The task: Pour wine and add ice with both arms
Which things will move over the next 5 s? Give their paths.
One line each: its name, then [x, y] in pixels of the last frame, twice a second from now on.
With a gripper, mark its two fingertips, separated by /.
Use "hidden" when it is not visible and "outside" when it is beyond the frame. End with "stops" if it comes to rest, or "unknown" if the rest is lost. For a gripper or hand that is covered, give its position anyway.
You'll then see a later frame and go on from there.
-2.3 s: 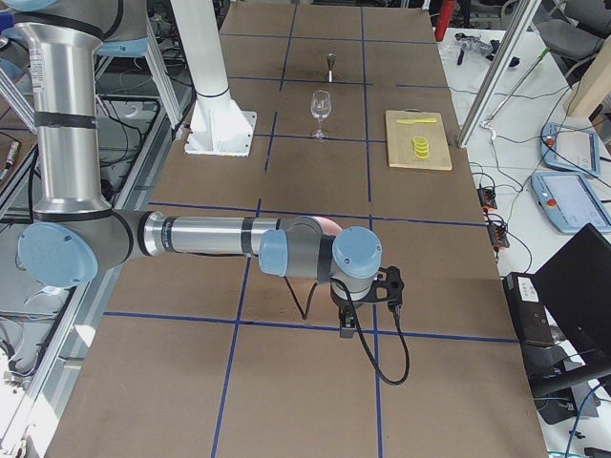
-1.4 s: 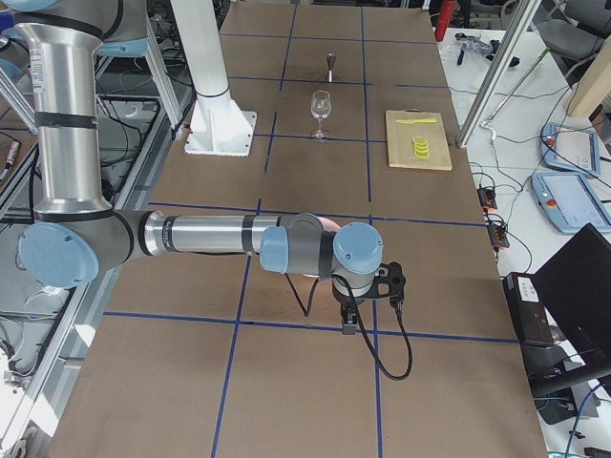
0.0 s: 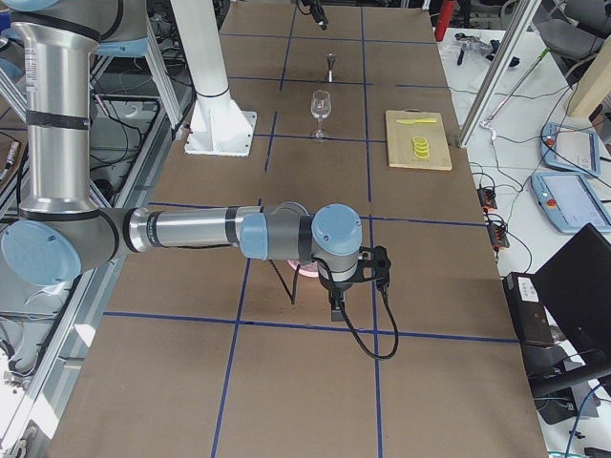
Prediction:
robot's left gripper: [327, 25]/[325, 30] [317, 39]/[316, 47] [316, 51]/[315, 59] [320, 58]/[320, 67] [324, 65]/[324, 75] [326, 65]/[326, 76] [329, 64]/[329, 75] [332, 64]/[333, 75] [333, 66]/[334, 76] stops

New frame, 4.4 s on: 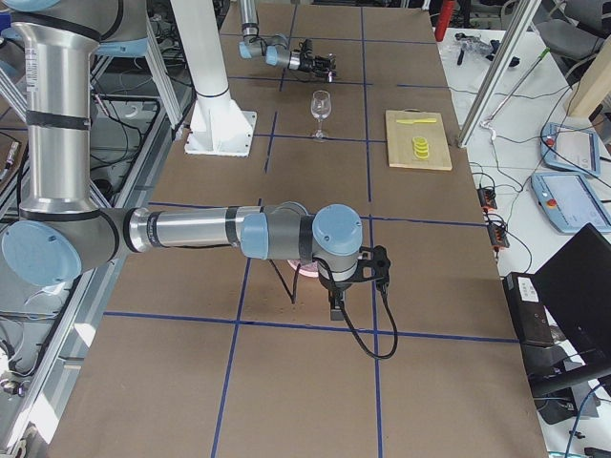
steel jigger: [330, 68] [330, 68] [330, 68] [330, 66] [333, 60] [337, 54] [340, 53] [342, 52] [340, 56] [336, 61] [331, 66]
robot's left gripper: [334, 68]/[335, 75] [335, 68]/[336, 73] [335, 68]/[336, 72] [336, 68]/[336, 70] [337, 64]/[337, 67] [344, 55]/[344, 57] [350, 54]/[349, 56] [350, 54]/[349, 56] [344, 61]/[343, 64] [342, 65]/[340, 69] [338, 72]/[337, 77]
robot's right gripper: [335, 276]/[337, 311] [336, 275]/[337, 310] [336, 275]/[338, 310] [336, 275]/[337, 311] [336, 275]/[337, 310] [337, 275]/[338, 310] [337, 275]/[338, 311] [338, 275]/[339, 311] [338, 275]/[340, 310] [338, 274]/[340, 309] [339, 262]/[342, 296]

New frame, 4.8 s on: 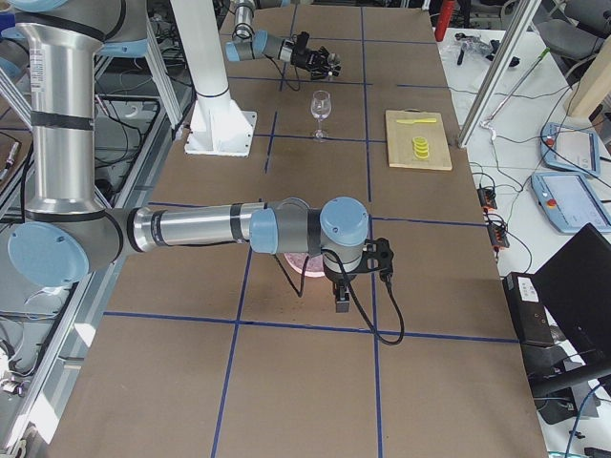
steel jigger: [333, 64] [325, 70] [320, 73] [319, 72] [319, 70] [319, 67] [320, 62] [320, 59] [320, 57] [323, 53] [327, 49]
robot's left gripper: [340, 70]/[338, 74] [334, 77]/[332, 81] [326, 78]/[325, 83] [326, 74]/[324, 79] [327, 72]/[325, 77] [328, 67]/[327, 72] [329, 61]/[328, 66] [329, 58]/[328, 63] [328, 55]/[328, 60] [331, 51]/[330, 56] [336, 48]/[336, 53]
robot's right gripper: [338, 270]/[340, 304] [345, 244]/[346, 276] [345, 234]/[346, 265] [344, 230]/[345, 260] [344, 229]/[345, 259] [345, 228]/[346, 258] [345, 227]/[347, 257] [346, 224]/[348, 254] [351, 220]/[353, 249] stops

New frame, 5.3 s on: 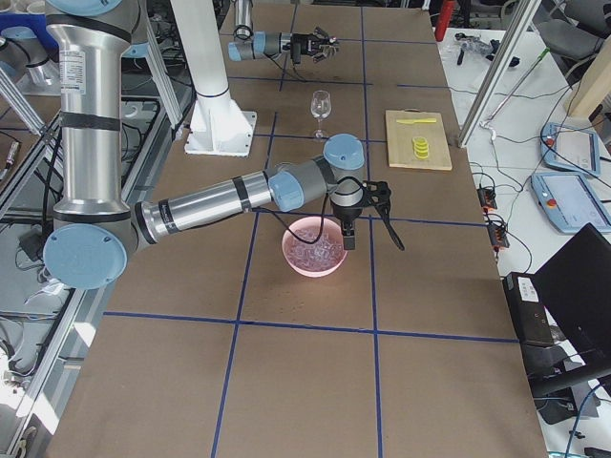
steel jigger: [329, 47] [331, 36] [331, 30] [330, 28] [330, 28] [330, 28] [329, 28] [326, 37] [325, 44] [326, 49] [327, 53]
clear ice cube: [315, 254] [315, 254] [315, 254] [315, 254] [315, 254] [315, 254] [314, 249] [315, 242] [316, 233] [319, 222] [321, 211]
robot's left gripper: [338, 45]/[338, 50] [339, 33]/[339, 38] [338, 26]/[338, 31] [338, 25]/[338, 30] [338, 26]/[338, 31] [338, 25]/[338, 30] [338, 22]/[337, 27] [337, 34]/[336, 39] [334, 47]/[333, 51] [333, 53]/[331, 56] [333, 63]/[332, 66]
robot's right gripper: [347, 221]/[349, 248] [339, 226]/[339, 251] [330, 234]/[328, 258] [326, 236]/[323, 259] [322, 240]/[319, 260] [319, 248]/[319, 254] [317, 242]/[317, 248] [319, 234]/[318, 241] [320, 230]/[320, 236] [324, 216]/[323, 223] [332, 189]/[332, 196]

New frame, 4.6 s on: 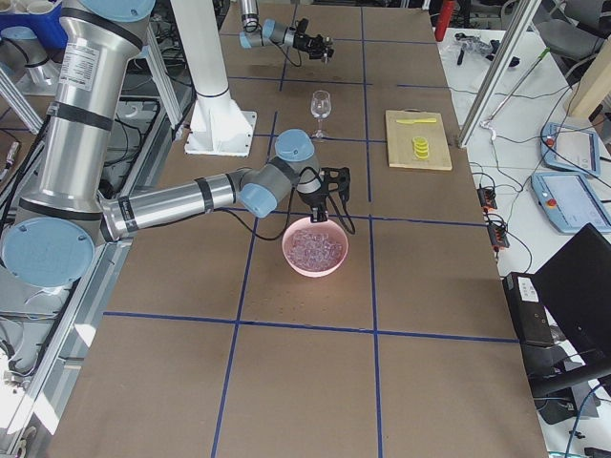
steel jigger: [327, 50] [327, 54] [327, 58] [327, 61] stops
clear ice cube: [319, 220] [321, 210] [324, 200] [326, 191] [328, 186] [330, 178] [334, 161] [335, 147] [333, 138] [332, 128] [330, 121]
robot's left gripper: [333, 54]/[331, 57] [333, 64]/[332, 66] stops
robot's right gripper: [325, 213]/[324, 220] [332, 187]/[332, 194] [333, 181]/[333, 188] [333, 181]/[333, 188] [333, 180]/[333, 188] [341, 162]/[341, 170] [343, 144]/[343, 152] [342, 134]/[342, 142] [341, 119]/[341, 126] [337, 114]/[337, 121] [334, 107]/[335, 114]

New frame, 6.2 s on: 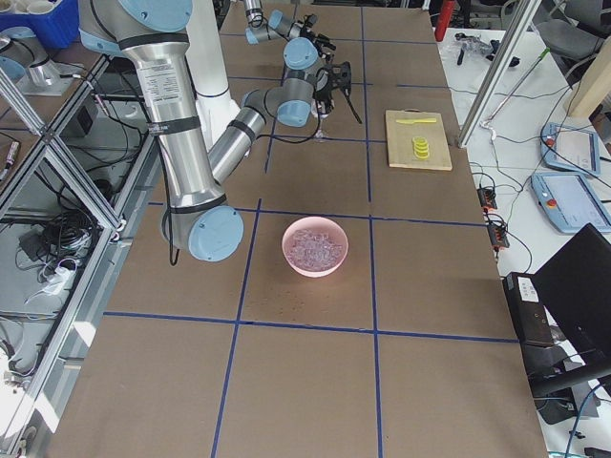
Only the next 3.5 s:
clear ice cube: [326, 112] [323, 109] [321, 107] [318, 104] [316, 99] [313, 94] [317, 96] [320, 98]
robot's left gripper: [335, 51]/[330, 60] [333, 52]/[326, 60] [332, 44]/[325, 52] [342, 34]/[335, 42] [355, 22]/[348, 32] [360, 19]/[353, 29] stops
robot's right gripper: [330, 102]/[331, 109] [329, 103]/[330, 110] [325, 104]/[325, 110] [323, 91]/[323, 97] [319, 89]/[320, 95] [315, 89]/[316, 95] [317, 82]/[317, 91] [321, 76]/[321, 96]

